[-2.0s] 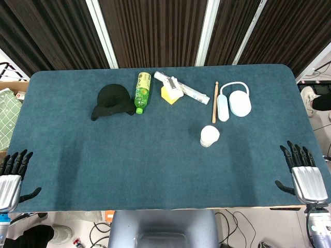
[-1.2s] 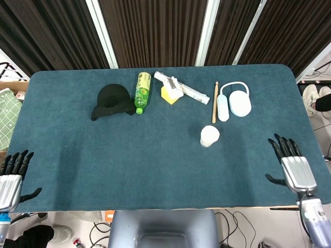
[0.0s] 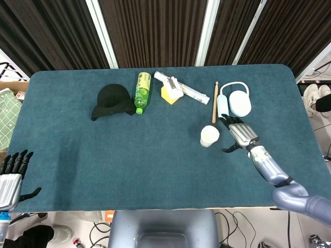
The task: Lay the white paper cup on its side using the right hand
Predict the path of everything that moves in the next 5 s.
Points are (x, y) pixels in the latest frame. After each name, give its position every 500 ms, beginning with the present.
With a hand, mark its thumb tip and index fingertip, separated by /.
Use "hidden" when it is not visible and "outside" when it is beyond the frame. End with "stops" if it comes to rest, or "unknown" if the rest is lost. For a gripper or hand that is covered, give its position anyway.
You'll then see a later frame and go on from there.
white paper cup: (209, 136) (209, 136) (209, 136) (210, 136) (211, 135) (212, 133) (206, 137) (197, 140) (193, 137) stops
right robot hand: (222, 150)/(219, 118) (214, 148)/(208, 122) (212, 147)/(206, 125) (211, 146)/(206, 127) (211, 144)/(206, 126) (212, 141)/(206, 124) (206, 143)/(198, 128) (200, 146)/(188, 128) (198, 145)/(184, 121) (202, 145)/(194, 115) (207, 145)/(200, 122)

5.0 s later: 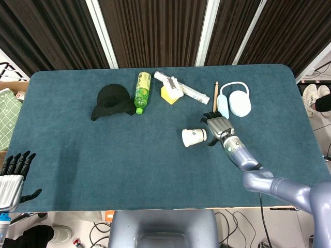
white paper cup: (193, 137) (193, 137) (193, 137) (194, 137) (194, 136) (198, 127) (197, 128) (193, 132) (192, 134) (190, 135) (189, 137)
right robot hand: (208, 145)/(200, 121) (203, 147)/(196, 124) (203, 146)/(196, 127) (203, 143)/(197, 127) (203, 143)/(198, 126) (207, 132)/(199, 115) (203, 131)/(193, 114) (200, 133)/(189, 117) (198, 134)/(186, 119) (197, 135)/(183, 120) (193, 138)/(174, 125)

